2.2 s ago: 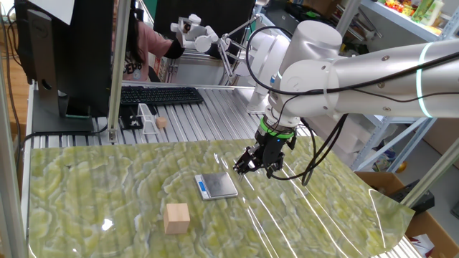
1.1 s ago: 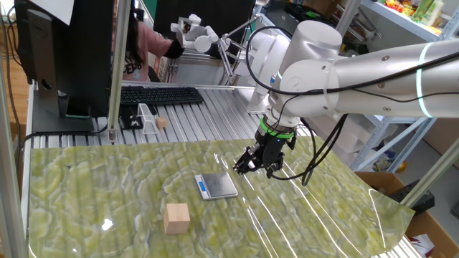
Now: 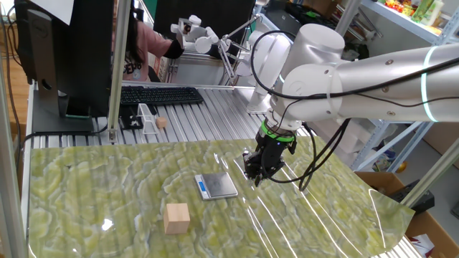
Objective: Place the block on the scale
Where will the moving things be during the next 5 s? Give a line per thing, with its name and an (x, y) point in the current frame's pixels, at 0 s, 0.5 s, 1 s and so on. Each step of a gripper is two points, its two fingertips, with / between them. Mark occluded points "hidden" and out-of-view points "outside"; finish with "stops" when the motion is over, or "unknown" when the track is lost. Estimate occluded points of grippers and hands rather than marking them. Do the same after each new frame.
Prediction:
gripper: (248, 186)/(255, 186) (251, 186)/(251, 186) (250, 188)/(250, 188) (243, 189)/(243, 189) (236, 193)/(236, 193) (228, 199)/(228, 199) (221, 205)/(221, 205) (217, 207)/(217, 207) stops

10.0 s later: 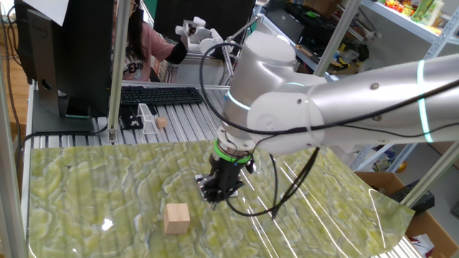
gripper: (207, 210)/(207, 210) (203, 211)/(203, 211) (191, 209)/(191, 209) (185, 202)/(185, 202) (183, 205)/(183, 205) (182, 207)/(182, 207) (180, 207)/(180, 207) (179, 208)/(179, 208) (178, 210)/(178, 210) (178, 212)/(178, 212) (176, 214)/(176, 214)

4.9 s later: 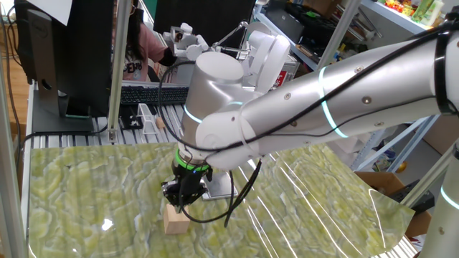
gripper: (177, 213)/(177, 213) (174, 213)/(177, 213) (170, 213)/(181, 212) (162, 212)/(189, 210) (160, 212)/(193, 210) (159, 213)/(193, 210) (159, 215)/(193, 212) (159, 217)/(193, 214) (161, 218)/(191, 215) (162, 218)/(189, 216) (166, 218)/(185, 217)

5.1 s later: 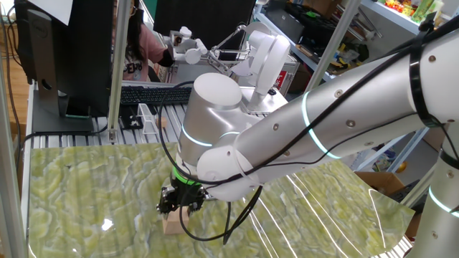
wooden block: (176, 219) (176, 218) (176, 217) (176, 215) (177, 213) (178, 210) (181, 206) (185, 202) (187, 197) (189, 192) (191, 186)
gripper: (166, 218)/(185, 217) (166, 218)/(185, 217) (166, 216)/(185, 215) (166, 213)/(186, 213) (167, 211)/(186, 210) (169, 209)/(189, 208) (171, 206)/(190, 205) (175, 202)/(194, 201) (178, 194)/(197, 193) (179, 190)/(198, 189) (182, 184)/(200, 182)

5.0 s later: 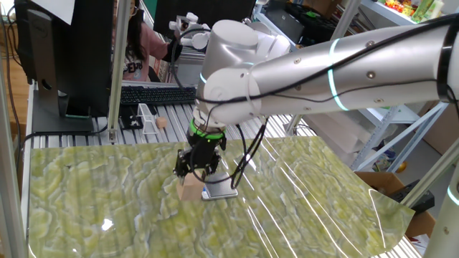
wooden block: (191, 186) (195, 184) (199, 181) (201, 177) (203, 173) stops
gripper: (182, 184)/(200, 182) (189, 183)/(206, 181) (191, 178)/(208, 176) (193, 176)/(211, 174) (196, 172)/(212, 170) stops

